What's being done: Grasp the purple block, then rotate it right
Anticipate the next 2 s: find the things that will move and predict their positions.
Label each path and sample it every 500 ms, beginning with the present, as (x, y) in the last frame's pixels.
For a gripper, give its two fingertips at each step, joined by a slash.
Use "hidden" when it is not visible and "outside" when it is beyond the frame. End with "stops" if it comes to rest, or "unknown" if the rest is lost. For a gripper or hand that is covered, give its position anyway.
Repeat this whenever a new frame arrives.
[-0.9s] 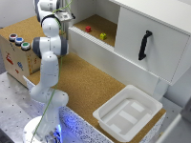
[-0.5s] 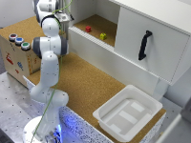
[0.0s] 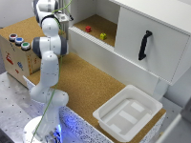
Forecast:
gripper: (56, 29)/(50, 30) (56, 26)/(52, 27) (56, 24)/(53, 25) (54, 26)/(50, 26) (52, 28)/(50, 26)

